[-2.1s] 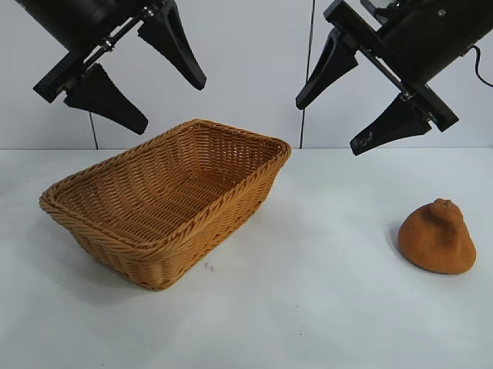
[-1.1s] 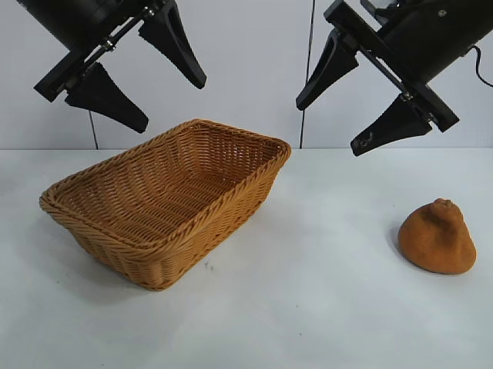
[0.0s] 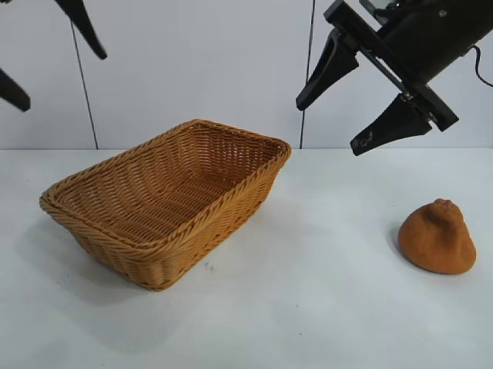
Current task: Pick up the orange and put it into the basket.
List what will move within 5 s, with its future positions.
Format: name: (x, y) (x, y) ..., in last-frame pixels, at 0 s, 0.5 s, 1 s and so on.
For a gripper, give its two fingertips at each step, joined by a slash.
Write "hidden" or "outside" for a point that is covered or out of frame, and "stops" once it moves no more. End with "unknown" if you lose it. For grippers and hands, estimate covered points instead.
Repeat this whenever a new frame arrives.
woven wicker basket: (164, 201) (164, 201) (164, 201) (173, 202) (189, 204) (206, 205) (226, 213) (237, 219) (241, 221) stops
left gripper: (26, 106)/(104, 56) (42, 204)/(111, 158) (46, 246)/(106, 202) (56, 257)/(108, 222) (72, 225)/(108, 209) (87, 193)/(109, 197) (106, 197)/(136, 194) (107, 202)/(160, 187) (74, 137)/(140, 129) (7, 81)/(76, 81) outside

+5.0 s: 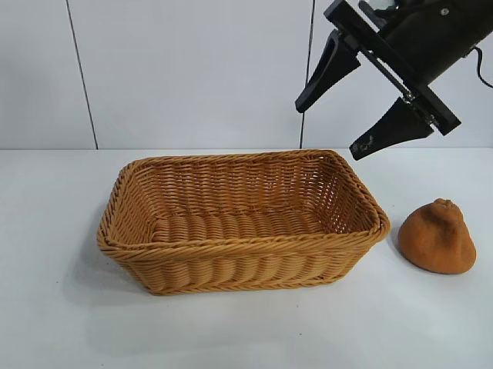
pear-shaped orange: (437, 238) (437, 238) (437, 238) (437, 238) (437, 238) (437, 238) (440, 232) (459, 169) (423, 87) (311, 102) (250, 160)
right gripper: (298, 109)/(353, 155) (298, 109)/(352, 156) (297, 109)/(352, 156) (338, 123)/(400, 153) (421, 140)/(491, 144) (428, 192)/(491, 198) (425, 231)/(476, 236) (455, 169)/(482, 155) (420, 88)/(448, 74) (305, 103)/(333, 88) (245, 163)/(270, 148)

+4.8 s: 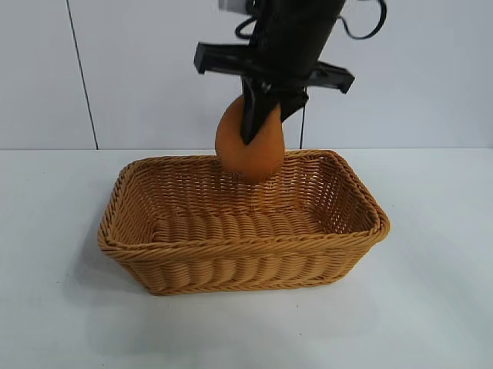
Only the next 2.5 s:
pear-shaped orange: (250, 139) (249, 206) (258, 218) stops
right gripper: (246, 142)/(271, 127) (243, 208)/(269, 193) (213, 174)/(287, 168) (283, 99)/(355, 96) (388, 56)/(463, 58) (417, 93)/(488, 96)

